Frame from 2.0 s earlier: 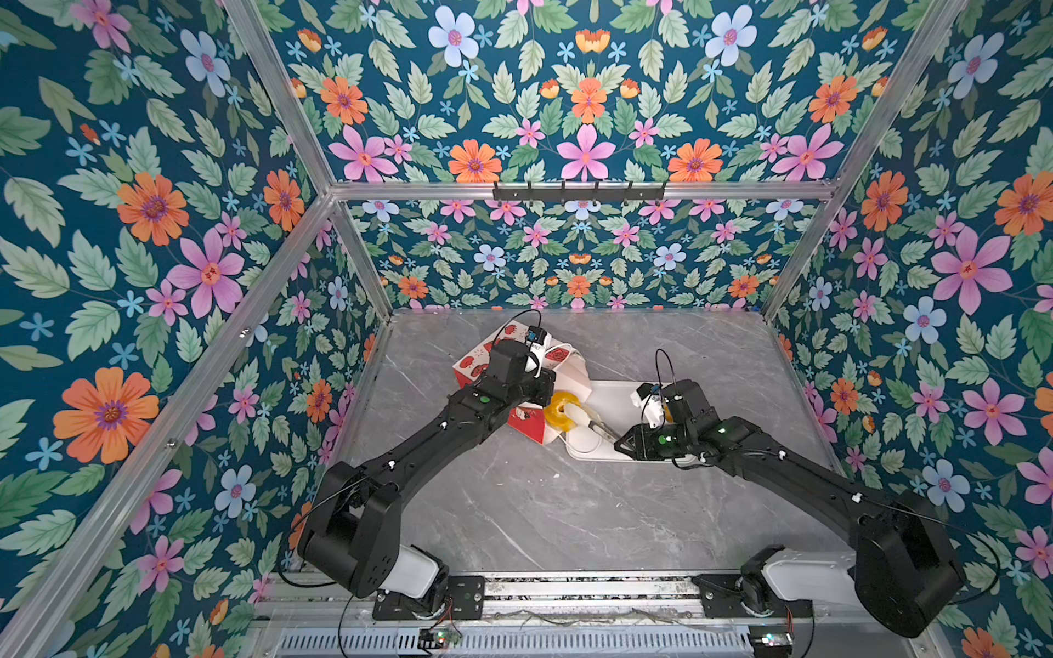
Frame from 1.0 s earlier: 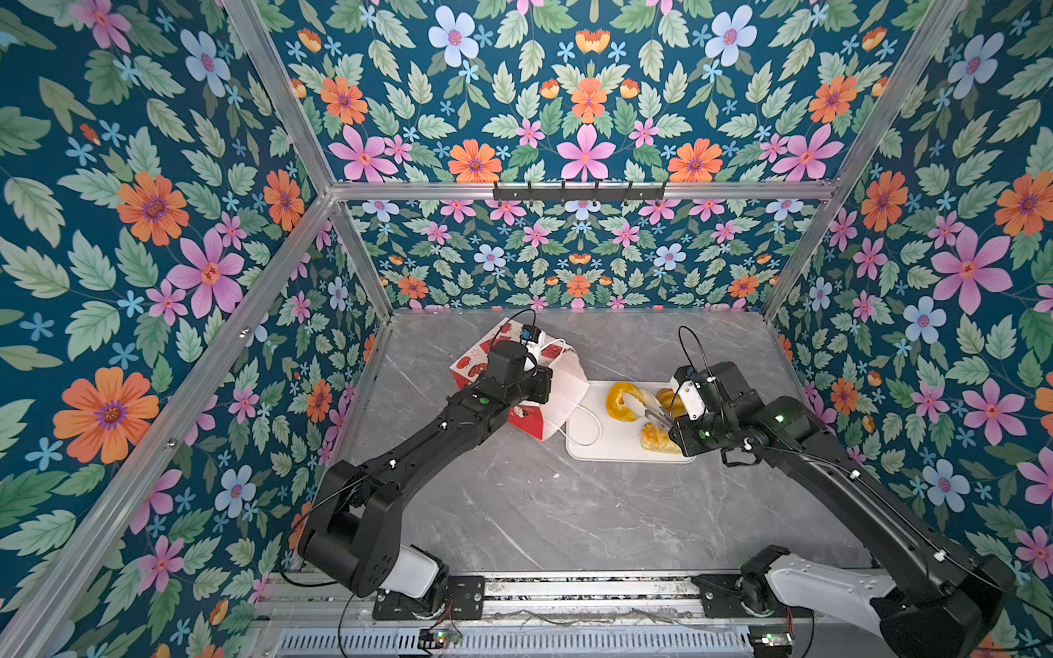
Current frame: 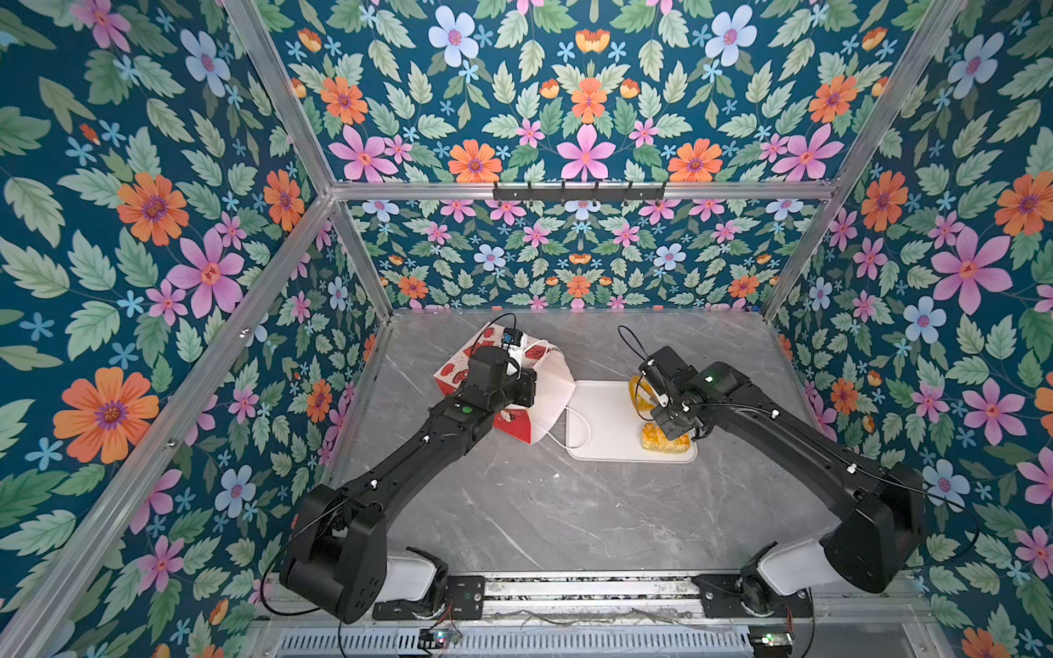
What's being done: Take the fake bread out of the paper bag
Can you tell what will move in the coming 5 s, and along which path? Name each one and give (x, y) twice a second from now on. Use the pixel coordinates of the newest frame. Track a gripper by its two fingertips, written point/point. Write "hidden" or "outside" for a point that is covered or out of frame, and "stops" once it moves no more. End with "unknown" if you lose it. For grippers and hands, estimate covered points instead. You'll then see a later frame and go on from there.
metal tongs with white tips: (661, 405) (645, 416) (650, 415) (653, 415) (646, 420) (637, 433) (630, 438) (632, 439) (642, 429) (598, 425) (563, 418)
round ridged bun: (643, 393) (626, 399) (635, 400) (640, 400) (633, 398) (622, 413) (620, 411) (620, 411) (636, 401) (637, 401) hidden
right gripper: (656, 418)/(671, 410) (643, 428)/(657, 420) (648, 427)/(661, 419) (650, 426)/(663, 418) (644, 433)/(658, 425) (642, 446)/(652, 436) (638, 452)/(647, 443) (638, 452)/(647, 443) (647, 442)/(657, 432) (610, 442)/(618, 432) (574, 431)/(581, 423)

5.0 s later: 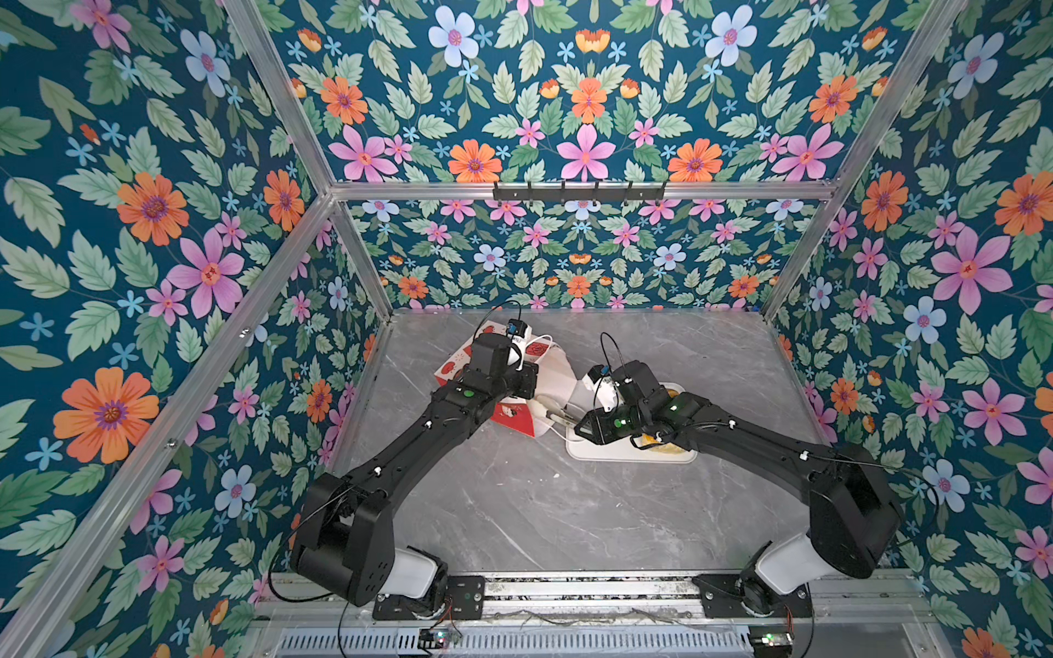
metal tongs with white tips: (563, 418) (555, 413) (546, 413) (545, 413) (579, 419) (608, 426) (632, 438) (640, 446) (645, 450) (638, 438) (628, 431)
croissant: hidden hidden hidden hidden (546, 398) (573, 403) (598, 413) (605, 420) (609, 426) (603, 426) (600, 426)
right gripper: (574, 431)/(581, 423) (567, 426)/(573, 417) (558, 424)/(564, 416) (556, 424)/(563, 416) (587, 431)/(592, 424) (619, 442)/(624, 435) (643, 452)/(649, 445) (652, 460)/(657, 452) (657, 463)/(664, 455) (651, 451)/(659, 443) (640, 445)/(648, 436)

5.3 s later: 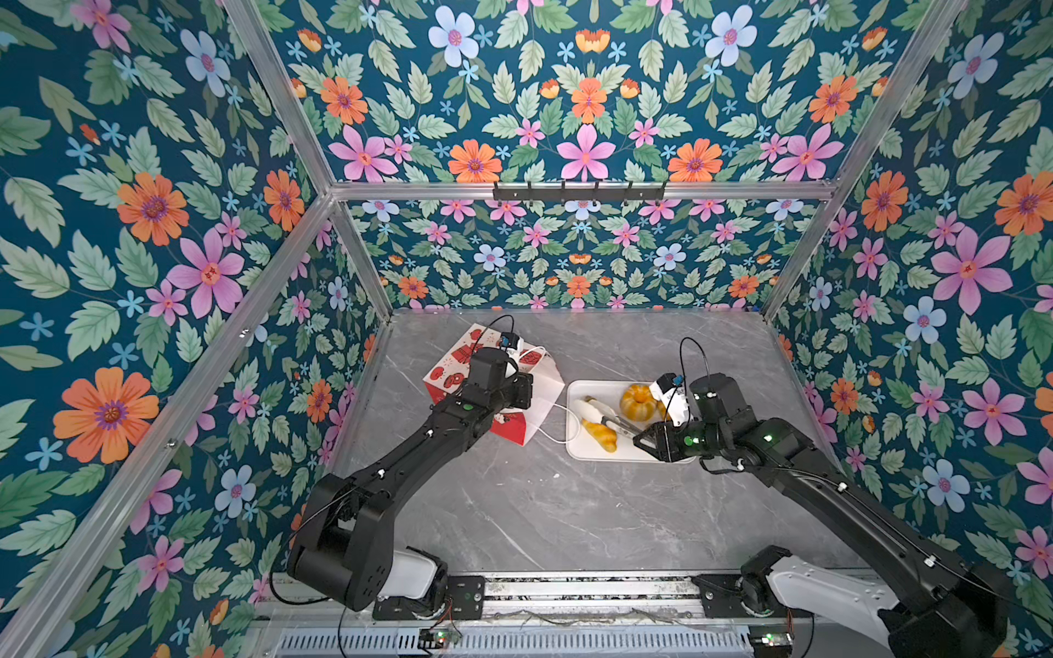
metal tongs with white tips: (620, 428) (626, 440) (624, 441) (608, 432) (567, 412) (544, 405) (537, 406) (547, 409) (564, 414) (563, 409) (548, 396)
right gripper: (632, 441)/(640, 433) (638, 453)/(645, 444) (636, 455)/(643, 445) (621, 446)/(627, 437) (578, 424)/(585, 415) (557, 414)/(562, 407) (551, 414)/(556, 407) (560, 419)/(565, 412) (576, 425)/(581, 418) (575, 419)/(581, 411) (561, 402)/(567, 394)

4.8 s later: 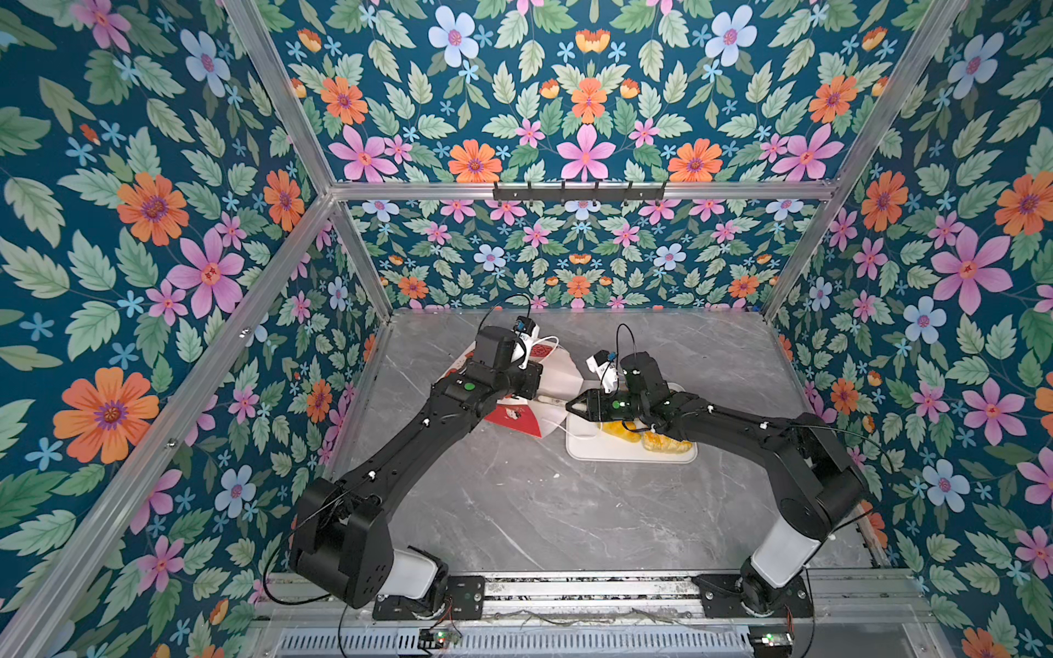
metal tongs with white tips: (551, 400) (545, 392) (559, 400) (550, 415) (555, 421) (563, 420) (560, 404) (557, 396) (555, 392) (552, 388) (548, 386)
right gripper: (564, 408)/(571, 400) (558, 395)/(563, 388) (573, 406)/(579, 400) (563, 428)/(568, 421) (566, 438)/(573, 429) (573, 438)/(579, 429) (568, 422)/(576, 414) (565, 412)/(574, 404) (566, 405)/(573, 397) (565, 398)/(572, 391) (561, 394)/(567, 388)

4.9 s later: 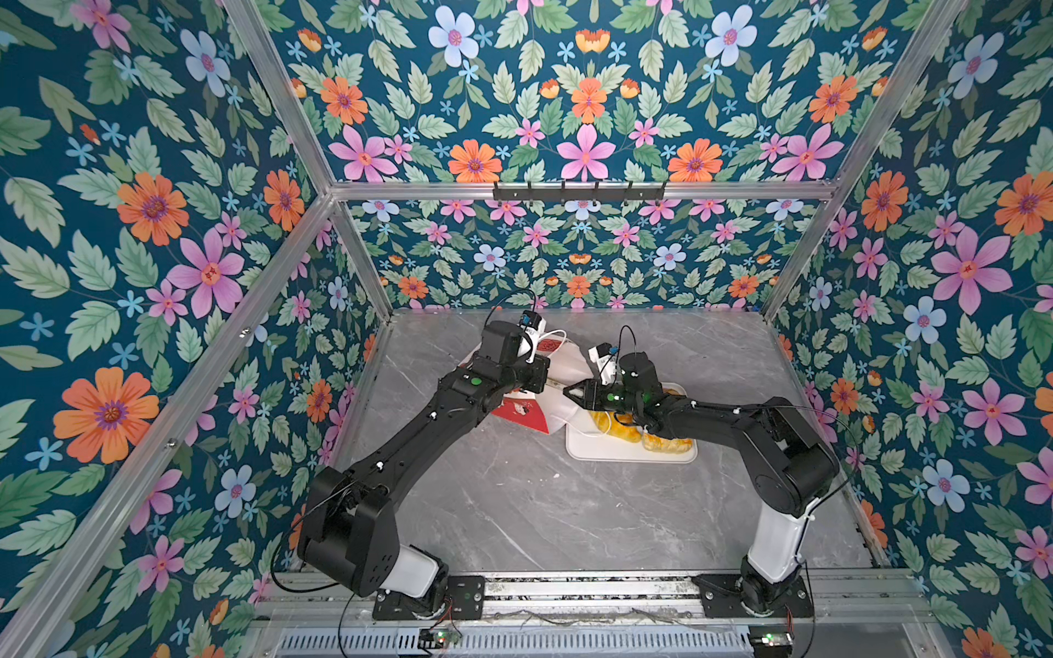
red and white paper bag: (522, 380) (522, 380) (524, 381) (524, 380) (519, 379) (515, 376) (508, 371) (498, 368) (492, 369) (484, 373) (482, 374)
metal tongs with white tips: (548, 385) (546, 390) (565, 397) (587, 409) (610, 414) (628, 429) (646, 442) (644, 448) (625, 438) (625, 433) (621, 429)
long ridged bread loaf: hidden hidden hidden (553, 382) (570, 386) (586, 396) (606, 407) (605, 424) (583, 422) stops
left gripper: (540, 357)/(545, 362) (541, 357)/(546, 362) (543, 358)/(548, 363) (543, 361)/(548, 366) (541, 362)/(546, 367) (540, 360)/(545, 365) (529, 350)/(534, 355) (508, 343)/(513, 348) (504, 346)/(509, 351) stops
right gripper: (561, 393)/(568, 387) (559, 398)/(566, 392) (577, 408)/(582, 401) (601, 418)/(605, 411) (624, 426)/(629, 419) (644, 441)/(649, 434) (664, 455)/(669, 448) (657, 457)/(662, 449) (638, 443)/(643, 436) (635, 436)/(640, 429) (632, 431)/(637, 423)

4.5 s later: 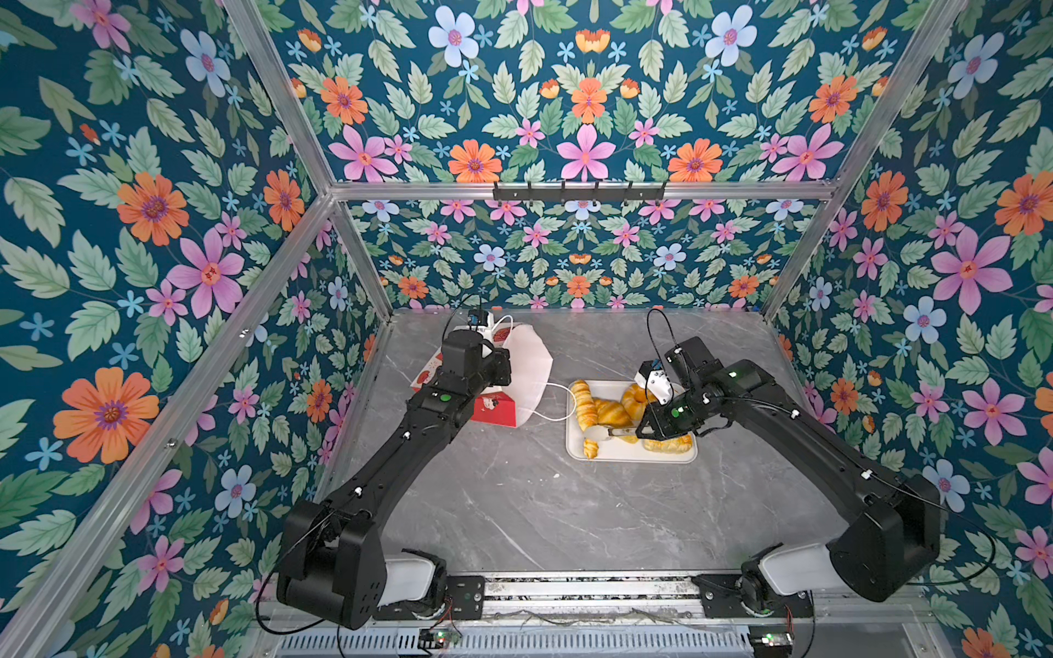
metal tongs with white tips: (625, 433) (621, 429) (616, 425) (610, 420) (609, 422) (592, 440) (589, 465) (587, 483) (584, 484) (575, 461) (565, 438)
right gripper: (635, 436)/(640, 429) (632, 431)/(637, 423) (629, 425)/(634, 417) (622, 420)/(627, 414) (623, 426)/(628, 416) (604, 443)/(610, 433) (599, 472)/(604, 462) (600, 502)/(607, 487) (597, 505)/(605, 489) (586, 482)/(595, 467) (576, 459)/(585, 445)

